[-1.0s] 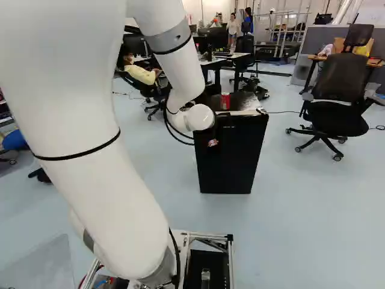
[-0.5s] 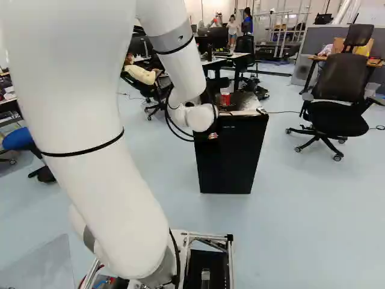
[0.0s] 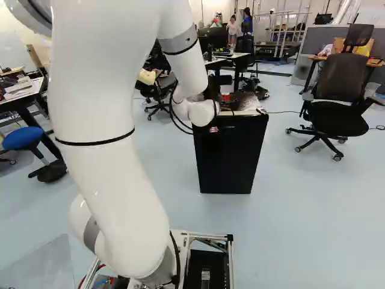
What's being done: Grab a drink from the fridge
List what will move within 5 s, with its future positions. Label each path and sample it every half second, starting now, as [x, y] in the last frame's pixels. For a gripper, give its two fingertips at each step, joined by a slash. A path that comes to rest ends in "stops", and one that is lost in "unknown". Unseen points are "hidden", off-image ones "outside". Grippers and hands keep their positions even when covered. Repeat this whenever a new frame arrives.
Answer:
red soda can: [225, 101] [225, 101] [225, 101] [226, 101] [226, 101] [226, 100] [227, 95] [226, 94] [224, 94] [217, 95] [205, 99]
gripper: [212, 104]/[233, 104] [215, 102]/[235, 102] [218, 100]/[237, 100] [220, 100]/[235, 100] [221, 100]/[232, 100] [221, 99]/[232, 99] [222, 95]/[232, 95] [221, 93]/[232, 93] [219, 93]/[229, 93] [211, 95]/[222, 95] [200, 98]/[211, 98]

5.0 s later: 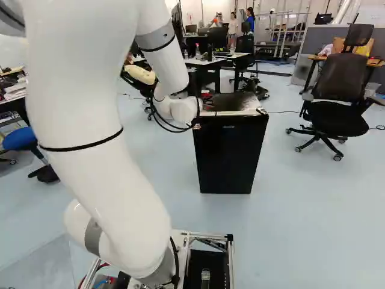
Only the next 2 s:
red soda can: [205, 99] [195, 108] [184, 118] [178, 126] [176, 130]
gripper: [200, 98]/[211, 98] [189, 108]/[201, 107] [178, 117]/[191, 116] [172, 125]/[186, 124] [169, 129]/[184, 128]

